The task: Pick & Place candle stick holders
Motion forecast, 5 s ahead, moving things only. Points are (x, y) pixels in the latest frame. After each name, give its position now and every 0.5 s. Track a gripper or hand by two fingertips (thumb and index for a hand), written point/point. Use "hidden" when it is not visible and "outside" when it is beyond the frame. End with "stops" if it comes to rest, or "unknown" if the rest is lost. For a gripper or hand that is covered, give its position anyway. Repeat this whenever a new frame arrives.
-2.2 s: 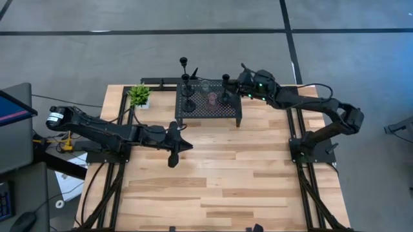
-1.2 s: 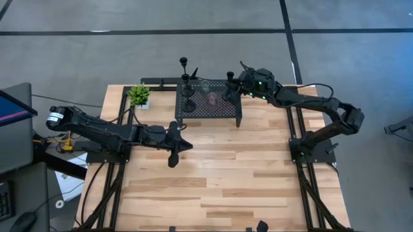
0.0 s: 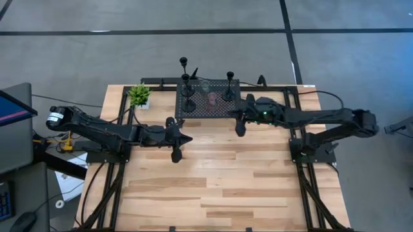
robot's right gripper: (227, 113)/(227, 113) (220, 105)/(220, 105) (216, 103)/(216, 103) (213, 105)/(213, 105) (216, 106)/(216, 106) (232, 98)/(232, 98) (231, 90)/(231, 90) (227, 92)/(227, 92) (225, 92)/(226, 92) (229, 92)/(229, 92) (231, 98)/(231, 98)

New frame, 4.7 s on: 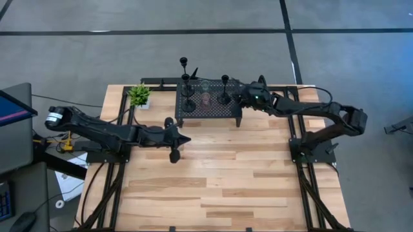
robot's left gripper: (190, 139)/(190, 139) (178, 137)/(178, 137) (164, 137)/(164, 138) (154, 135)/(154, 135) (152, 135)/(152, 135) (150, 142)/(150, 142) (160, 150)/(160, 150) (163, 157)/(163, 157) stops
robot's right gripper: (231, 95)/(231, 95) (236, 99)/(236, 99) (249, 105)/(249, 105) (259, 110)/(259, 110) (269, 113)/(269, 113) (276, 115)/(276, 115) (283, 116)/(283, 116) (289, 118)/(289, 118) (285, 127)/(285, 127) (268, 128)/(268, 128) (261, 132)/(261, 132)

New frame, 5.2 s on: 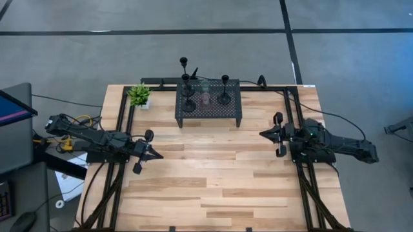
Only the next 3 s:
human hand: outside outside outside outside outside (3, 228)/(13, 218) (7, 229)/(22, 215)

